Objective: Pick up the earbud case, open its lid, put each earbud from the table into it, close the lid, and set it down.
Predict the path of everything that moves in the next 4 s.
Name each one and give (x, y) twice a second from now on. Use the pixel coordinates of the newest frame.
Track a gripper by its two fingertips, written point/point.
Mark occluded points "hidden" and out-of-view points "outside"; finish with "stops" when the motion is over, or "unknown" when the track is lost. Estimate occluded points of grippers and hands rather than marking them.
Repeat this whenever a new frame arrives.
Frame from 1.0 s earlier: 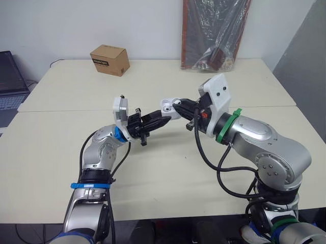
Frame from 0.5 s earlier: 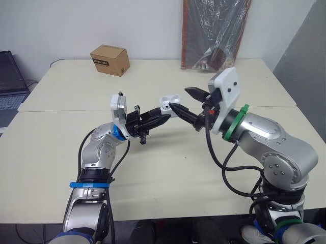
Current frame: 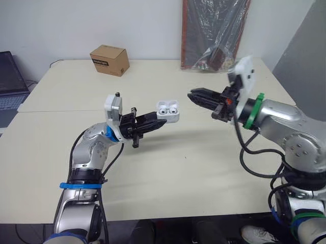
white earbud case: (168, 112) (169, 115) (168, 117) (166, 118) (166, 120) (165, 129) (161, 133) (156, 132) (157, 132)
left gripper: (167, 120)/(163, 113) (167, 123)/(164, 116) (166, 125)/(162, 117) (165, 123)/(162, 116) (165, 124)/(162, 119) (165, 132)/(161, 129) (162, 138)/(157, 134) (153, 141)/(143, 133) (132, 147)/(119, 138)
right gripper: (187, 95)/(191, 91) (173, 105)/(174, 102) (168, 106)/(169, 104) (166, 106)/(167, 104) (173, 111)/(174, 109) (187, 121)/(188, 119) (191, 127)/(192, 125) (189, 131)/(190, 129) (187, 138)/(188, 136)

